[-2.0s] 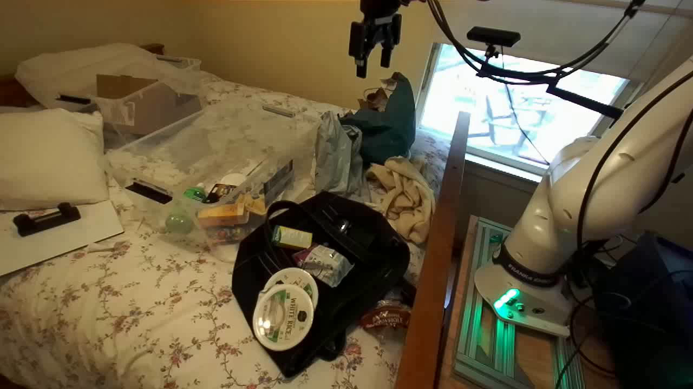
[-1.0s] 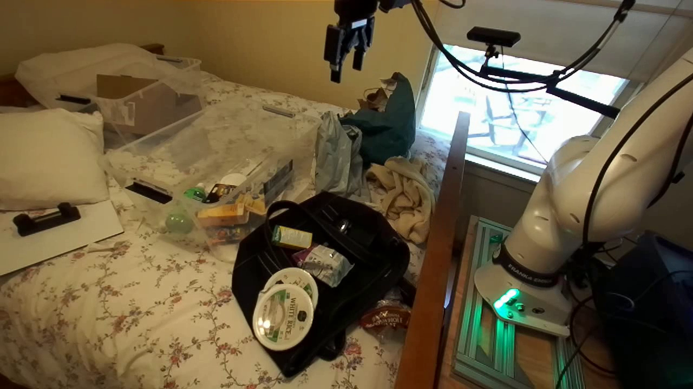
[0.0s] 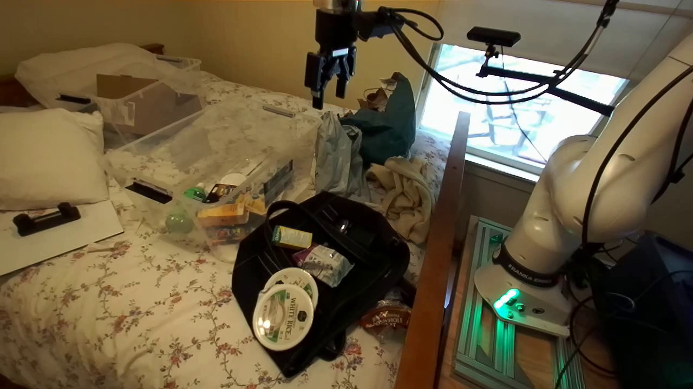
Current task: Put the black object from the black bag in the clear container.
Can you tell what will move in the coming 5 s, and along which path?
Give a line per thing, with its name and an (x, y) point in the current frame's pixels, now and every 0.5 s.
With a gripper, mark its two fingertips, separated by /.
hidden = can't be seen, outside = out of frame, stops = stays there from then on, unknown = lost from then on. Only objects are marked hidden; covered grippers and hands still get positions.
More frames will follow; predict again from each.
gripper: (340, 96)/(319, 107) (353, 146)/(328, 156) (353, 181)/(327, 189) (356, 195)/(329, 200) (360, 201)/(334, 208) (361, 205)/(339, 219) (357, 209)/(337, 224) (365, 214)/(346, 230) (365, 222)/(354, 233) (355, 234)/(351, 237) (350, 234)/(349, 235)

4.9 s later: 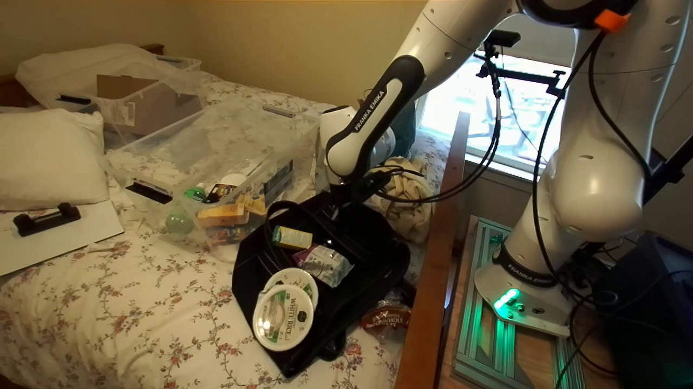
black stapler: (355, 237) (354, 236) (354, 226) (348, 190) (328, 166) (321, 158) (296, 139) (261, 128) (237, 146) (236, 178) (243, 195)
gripper: (350, 235)/(349, 236) (352, 231)/(350, 232) (359, 215)/(358, 216) (354, 180)/(352, 181) (334, 158)/(332, 158) (333, 156)/(331, 156) (307, 129)/(305, 128) (273, 119)/(271, 119) (246, 131)/(243, 131) (248, 144)/(235, 140) (266, 137)/(235, 131)

